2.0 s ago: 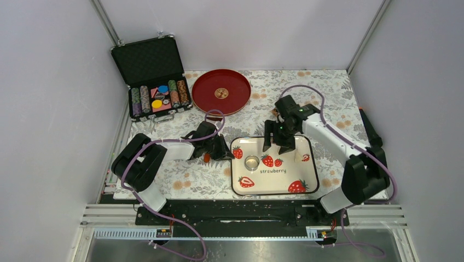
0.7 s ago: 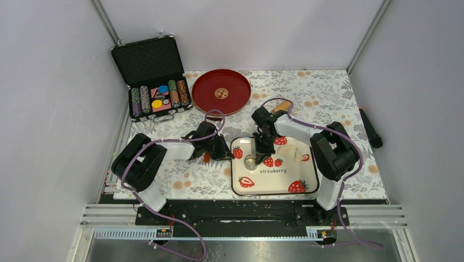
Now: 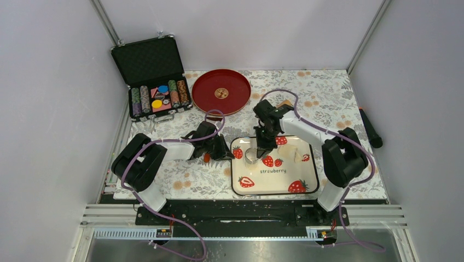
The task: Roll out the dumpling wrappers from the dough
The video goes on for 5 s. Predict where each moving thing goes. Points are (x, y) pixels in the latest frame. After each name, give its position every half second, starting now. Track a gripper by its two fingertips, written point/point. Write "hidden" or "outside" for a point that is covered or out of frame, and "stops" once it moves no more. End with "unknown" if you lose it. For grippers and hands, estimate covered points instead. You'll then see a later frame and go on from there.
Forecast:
metal ring cutter: (252, 155) (254, 148) (260, 128) (263, 122) (264, 126) stops
metal scraper with orange handle: (211, 139) (211, 139) (211, 139) (211, 139) (211, 139) (211, 139) (211, 139) (211, 139) (211, 139) (211, 140) (204, 153)
robot's left gripper: (233, 158)/(234, 158) (233, 158)/(234, 158) (233, 158)/(234, 158) (233, 158)/(234, 158) (233, 158)/(234, 158) (232, 160)/(233, 160) (228, 165)/(229, 165) (217, 159)/(231, 157) (200, 145)/(216, 143) (204, 151)/(212, 151) (198, 164)/(206, 164)
robot's right gripper: (258, 157)/(259, 157) (260, 149)/(261, 149) (268, 127)/(268, 127) (270, 121)/(271, 121) (266, 123)/(280, 124) (272, 130)/(289, 133) (275, 148)/(294, 152) (275, 154)/(294, 160) (274, 155)/(292, 161) stops

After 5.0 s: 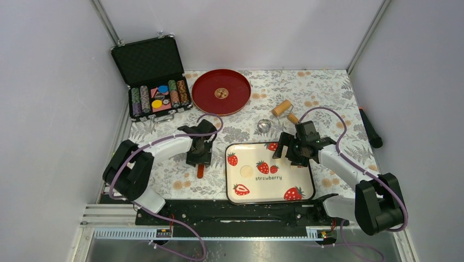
metal scraper with orange handle: (203, 156) (203, 156) (203, 156) (208, 138) (214, 122) (224, 138) (229, 151) (228, 151) (225, 153) (223, 156) (221, 159)
robot's left gripper: (196, 165)/(206, 166) (198, 166)/(206, 166) (200, 166)/(204, 167) (197, 147)/(201, 148) (199, 144)/(203, 147) (203, 151)/(205, 155) (206, 162)/(207, 166) (207, 163)/(208, 167) (206, 160)/(208, 164) (205, 162)/(207, 167) (201, 163)/(203, 167)
robot's right gripper: (274, 156)/(291, 163) (274, 154)/(291, 160) (276, 153)/(293, 159) (279, 151)/(297, 157) (290, 150)/(309, 157) (290, 151)/(307, 160) (264, 156)/(266, 157) (237, 153)/(237, 153) (234, 158)/(234, 158) (240, 151)/(247, 152) (286, 147)/(303, 156)

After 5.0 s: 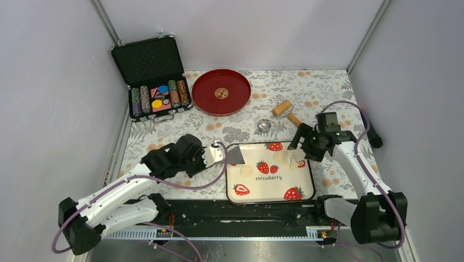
metal scraper with orange handle: (221, 159) (217, 163) (215, 167) (215, 170) stops
robot's right gripper: (288, 148)/(305, 156) (301, 155)/(316, 166) (302, 155)/(317, 166) (300, 154)/(315, 166) (300, 154)/(315, 166) (299, 154)/(314, 165) (299, 154)/(313, 165) (299, 154)/(313, 165) stops

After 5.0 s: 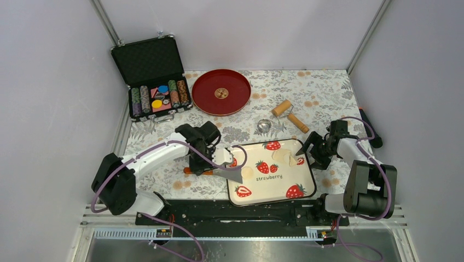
round dough wrapper: (247, 173) (247, 173) (247, 173) (247, 173) (246, 172) (246, 172) (246, 172) (246, 172) (252, 170) (256, 167) (256, 165)
metal scraper with orange handle: (215, 173) (215, 173) (215, 173) (215, 173) (214, 172) (215, 172) (217, 172) (220, 172) (227, 172) (231, 171) (232, 171)
robot's left gripper: (199, 169)/(199, 174) (199, 171)/(200, 175) (200, 171)/(200, 175) (199, 168)/(199, 173) (199, 170)/(199, 174) (200, 169)/(200, 173) (202, 169)/(202, 173) (205, 169)/(205, 173) (212, 172)/(213, 176) (219, 167)/(221, 171) (217, 171)/(219, 175)

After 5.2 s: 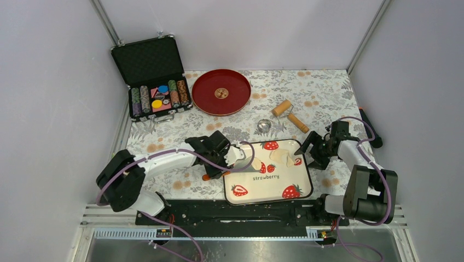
round dough wrapper: (256, 164) (256, 164) (257, 163) (248, 142) (236, 116) (221, 102) (221, 99) (219, 100) (219, 106) (223, 115) (231, 116)
metal scraper with orange handle: (232, 171) (232, 170) (233, 170) (226, 153) (217, 133) (206, 123) (207, 121) (205, 122) (205, 126) (207, 133) (214, 132)
round red plate: (221, 92) (221, 92) (221, 92) (221, 92) (221, 92) (221, 92) (221, 92) (224, 97) (232, 111) (236, 115) (236, 116)
robot's left gripper: (217, 172)/(219, 177) (217, 171)/(219, 179) (218, 173)/(219, 177) (215, 158)/(217, 162) (203, 144)/(206, 148) (194, 136)/(198, 138) (196, 134)/(200, 137) (194, 134)/(198, 137) (192, 139)/(196, 141) (193, 145)/(196, 148) (202, 142)/(206, 145)
robot's right gripper: (295, 153)/(308, 165) (295, 153)/(308, 165) (294, 154)/(307, 165) (295, 153)/(308, 165) (280, 131)/(293, 140) (238, 102)/(246, 108) (229, 107)/(229, 108) (233, 118)/(233, 118) (243, 132)/(243, 133) (247, 134)/(248, 135) (245, 118)/(245, 118)

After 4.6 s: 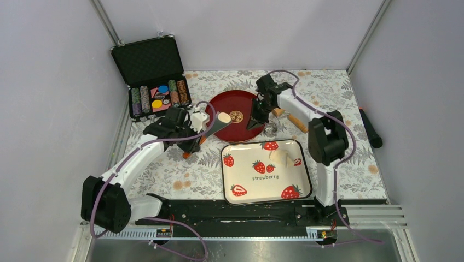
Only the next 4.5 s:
round dough wrapper: (224, 118) (233, 116) (236, 112) hidden (238, 117) (238, 117) stops
metal scraper with orange handle: (207, 135) (217, 131) (220, 125) (220, 124) (223, 124) (223, 123) (222, 123) (220, 125) (211, 127) (203, 129)
robot's left gripper: (195, 146)/(198, 149) (204, 141)/(207, 144) (208, 133)/(211, 136) (209, 133)/(212, 135) (212, 131)/(215, 133) (212, 127)/(216, 129) (212, 127)/(215, 129) (209, 127)/(212, 130) (202, 129)/(206, 132) (190, 133)/(194, 136)
robot's right gripper: (247, 128)/(248, 128) (242, 114)/(242, 114) (227, 109)/(227, 109) (232, 115)/(232, 115) (234, 118)/(234, 118) (236, 118)/(236, 118) (237, 120)/(237, 120) (238, 122)/(238, 122) (238, 123)/(238, 123) (242, 127)/(242, 127)

